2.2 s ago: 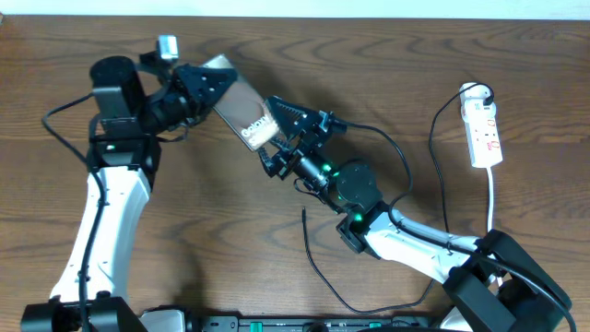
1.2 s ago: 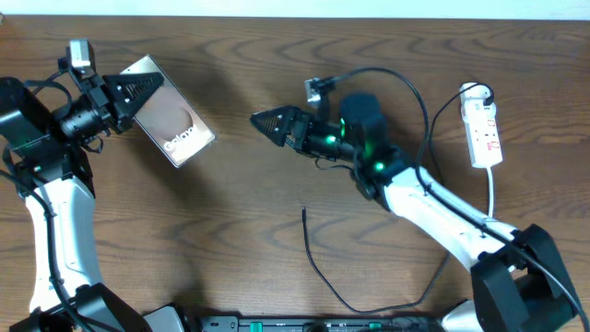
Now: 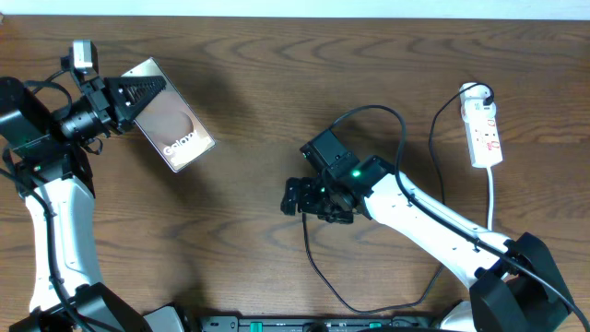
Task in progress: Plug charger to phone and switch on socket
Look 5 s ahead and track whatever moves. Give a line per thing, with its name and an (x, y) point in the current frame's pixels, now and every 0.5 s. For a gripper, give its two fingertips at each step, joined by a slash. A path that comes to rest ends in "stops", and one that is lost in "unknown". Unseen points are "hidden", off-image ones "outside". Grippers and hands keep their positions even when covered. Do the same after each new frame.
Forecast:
black charging cable: (402, 221) (402, 221) (402, 221) (402, 221) (402, 221) (402, 221) (402, 221) (403, 221) (398, 216) (386, 209) (375, 204)
robot's right gripper: (285, 208)/(323, 215) (291, 224)/(326, 230) (291, 231)/(320, 233) (302, 231)/(317, 232) (302, 228)/(314, 228) (304, 226)/(312, 226) (306, 223)/(311, 223) (309, 222)/(309, 222) (300, 203)/(300, 203) (274, 198)/(274, 198) (258, 195)/(258, 195)

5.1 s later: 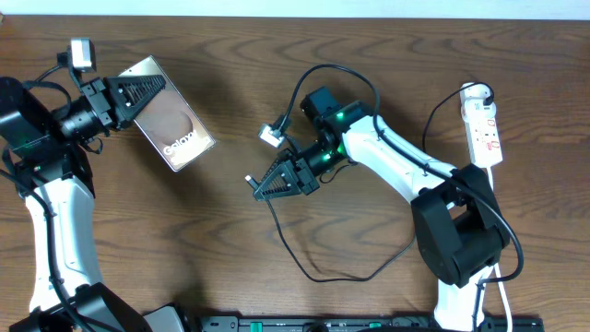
black charging cable: (373, 203) (363, 197) (355, 189) (352, 187) (349, 186) (347, 185) stops
robot's right gripper: (256, 196)/(256, 196) (237, 195)/(237, 195) (225, 177)/(225, 177) (223, 174)/(223, 174) (211, 178)/(211, 178) (211, 177)/(211, 177) (214, 173)/(214, 173) (214, 172)/(214, 172) (215, 170)/(215, 170) (213, 167)/(213, 167) (212, 166)/(212, 166)

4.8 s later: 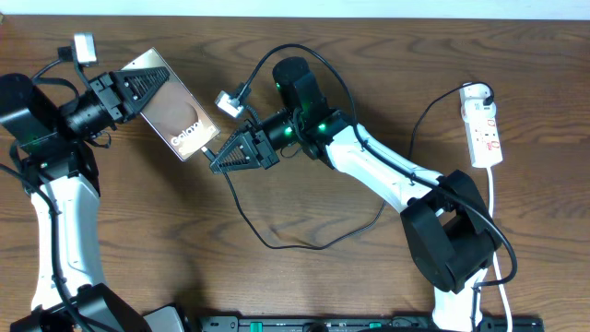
Galaxy smartphone: (171, 104) (169, 104) (168, 103) (166, 101) (167, 100) (173, 99) (174, 99) (176, 106) (172, 110) (177, 123) (182, 133)
black charging cable: (348, 182) (348, 181) (348, 180) (347, 179) (347, 179) (347, 179) (348, 180) (350, 183) (350, 184) (355, 191) (360, 196)
robot's left gripper: (167, 73)/(167, 72) (166, 73)/(166, 73) (165, 72)/(165, 71) (163, 70)/(164, 69) (168, 70)/(168, 70) (175, 72)/(175, 71) (175, 72)/(175, 72) (184, 80)/(185, 80) (170, 81)/(170, 81) (178, 97)/(178, 97) (181, 103)/(181, 103)
robot's right gripper: (213, 166)/(213, 166) (212, 165)/(212, 165) (211, 163)/(211, 163) (208, 159)/(208, 159) (208, 159)/(208, 159) (209, 153)/(209, 153) (210, 149)/(210, 149) (209, 139)/(213, 130) (217, 128)/(220, 119) (253, 93)/(261, 95) (284, 107)/(310, 121)

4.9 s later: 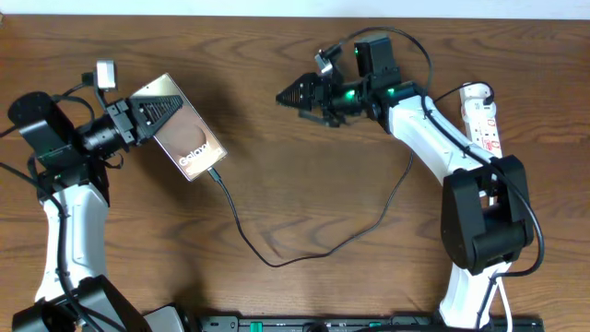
Galaxy smartphone: (179, 127) (195, 154) (198, 181) (199, 194) (200, 194) (203, 194) (206, 193) stops
black charging cable: (358, 194) (367, 205) (367, 214) (367, 218) (367, 218) (368, 218) (371, 218) stops
robot's left gripper: (180, 100)/(180, 100) (189, 130)/(189, 129) (193, 171)/(194, 170) (188, 181)/(189, 179) (187, 184)/(190, 177) (187, 188)/(191, 178) (187, 196)/(194, 181) (189, 201)/(196, 185) (190, 207)/(198, 188) (180, 212)/(192, 192) (171, 182)/(194, 167)
robot's right gripper: (278, 99)/(299, 113) (331, 107)/(374, 114) (384, 133)/(437, 142) (388, 132)/(442, 141) (389, 135)/(442, 144) (389, 135)/(442, 144) (387, 136)/(440, 145) (387, 137)/(440, 146) (387, 137)/(440, 146) (386, 135)/(439, 145) (381, 135)/(434, 144)

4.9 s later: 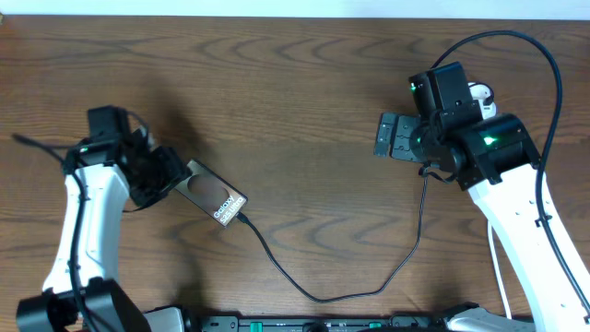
robot's left gripper: (168, 188)/(189, 171) (196, 171)/(225, 168) (198, 160)/(232, 160) (193, 160)/(236, 160) stops
robot's right gripper: (382, 135)/(435, 144) (379, 137)/(431, 145) (380, 138)/(431, 146) (380, 138)/(431, 146) (380, 138)/(431, 146) (380, 140)/(432, 148) (399, 141)/(451, 153) (474, 118)/(520, 141) (492, 107)/(531, 130) (471, 117)/(504, 129) (466, 112)/(498, 121)

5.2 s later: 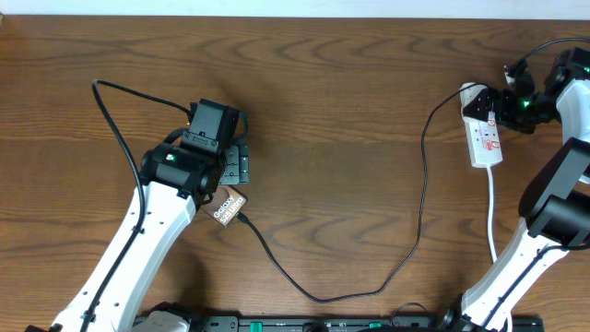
robot's left gripper: (191, 160)/(236, 160) (191, 160)/(236, 160) (191, 160)/(236, 160) (191, 160)/(236, 160) (191, 160)/(236, 160) (191, 160)/(236, 160) (191, 160)/(236, 160) (191, 160)/(236, 160) (191, 160)/(236, 160) (183, 139)/(231, 136) (166, 137)/(214, 138)
robot's right gripper: (466, 111)/(497, 120) (461, 109)/(492, 118) (459, 108)/(490, 119) (457, 108)/(488, 121) (461, 110)/(489, 124) (492, 108)/(532, 129) (507, 117)/(554, 144) stops

